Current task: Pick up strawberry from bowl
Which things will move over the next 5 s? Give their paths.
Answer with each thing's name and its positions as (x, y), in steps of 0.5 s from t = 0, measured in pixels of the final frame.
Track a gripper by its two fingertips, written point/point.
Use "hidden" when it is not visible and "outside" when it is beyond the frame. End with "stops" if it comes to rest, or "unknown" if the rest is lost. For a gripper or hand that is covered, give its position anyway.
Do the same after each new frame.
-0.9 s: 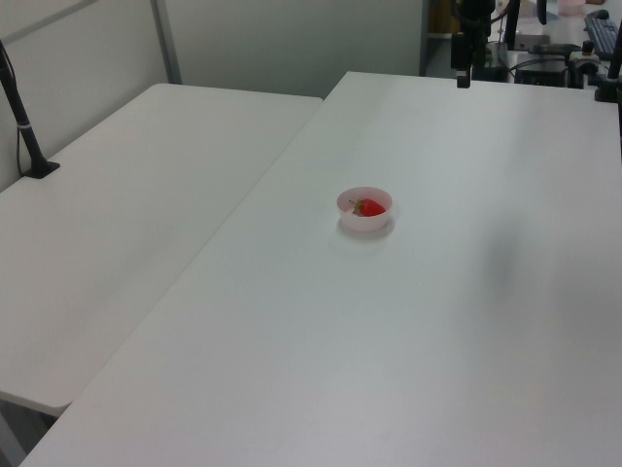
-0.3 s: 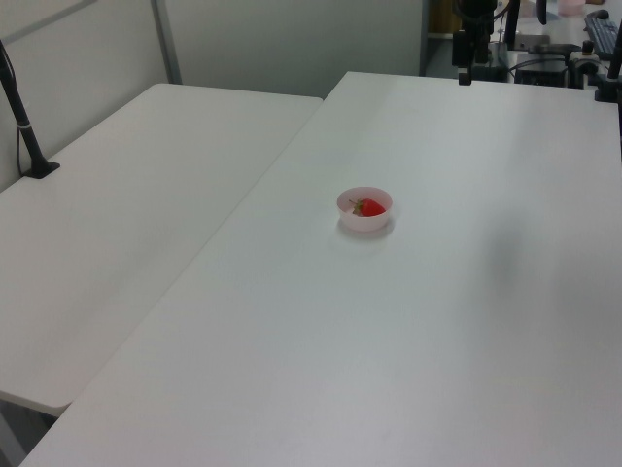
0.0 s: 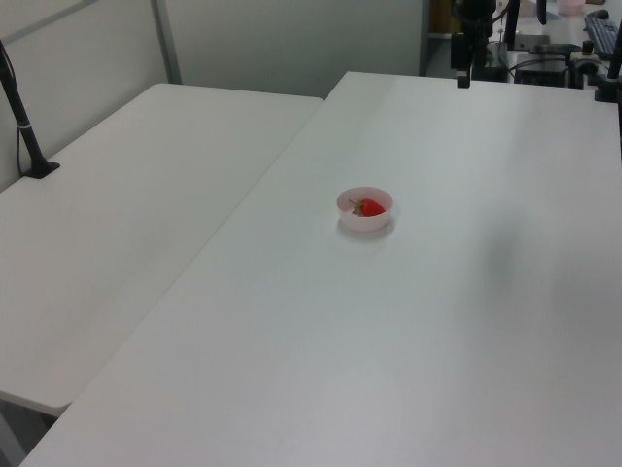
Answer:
red strawberry: (369, 207) (369, 207) (369, 207) (369, 207) (369, 207) (370, 207) (371, 205) (372, 204) (371, 205) (373, 193) (385, 165)
gripper: (479, 67)/(464, 87) (438, 97)/(423, 117) (401, 134)/(383, 152) (380, 172)/(366, 187) (371, 194)/(360, 207) (370, 194)/(356, 211) (373, 188)/(356, 208) (374, 198)/(359, 217) (371, 206)/(361, 219) (365, 194)/(356, 205) (380, 160)/(371, 171)

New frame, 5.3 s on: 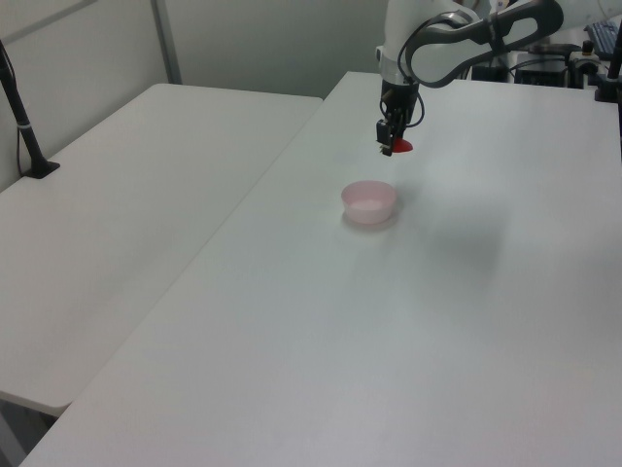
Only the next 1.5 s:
red strawberry: (398, 146) (410, 153) stops
gripper: (396, 145)/(387, 155) (410, 151)/(401, 161) (415, 146)/(400, 162) (412, 119)/(396, 139)

